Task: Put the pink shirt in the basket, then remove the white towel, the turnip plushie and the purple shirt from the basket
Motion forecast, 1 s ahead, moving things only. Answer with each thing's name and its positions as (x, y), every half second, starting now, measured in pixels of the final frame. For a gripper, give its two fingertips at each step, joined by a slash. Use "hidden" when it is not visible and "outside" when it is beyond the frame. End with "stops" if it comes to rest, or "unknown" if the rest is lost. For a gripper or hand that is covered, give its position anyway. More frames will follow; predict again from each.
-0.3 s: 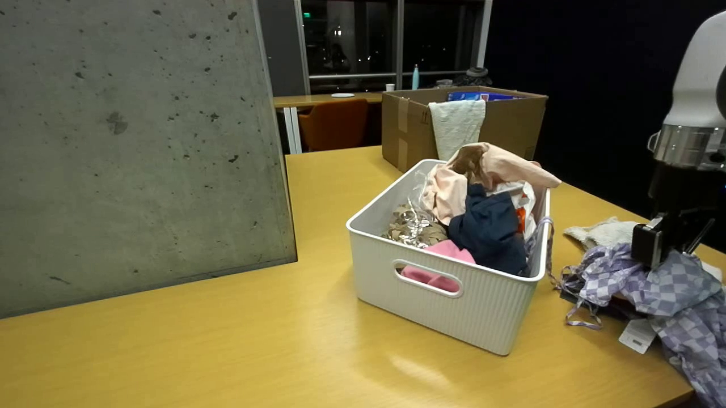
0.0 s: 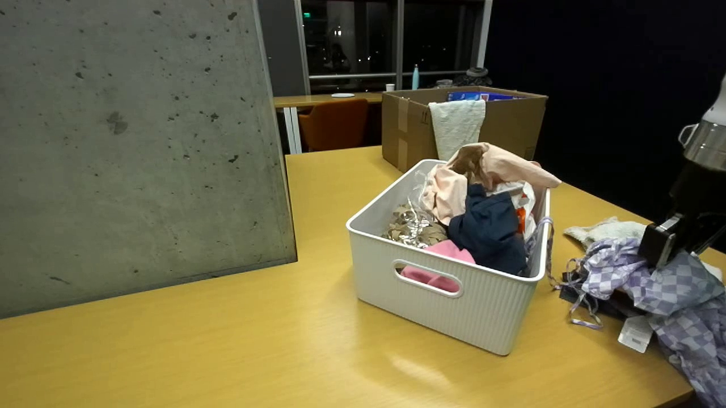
purple checkered shirt: (670, 298) (661, 305) (657, 305)
gripper: (661, 272)/(656, 274) (681, 261)/(656, 266) (719, 239)/(676, 246)

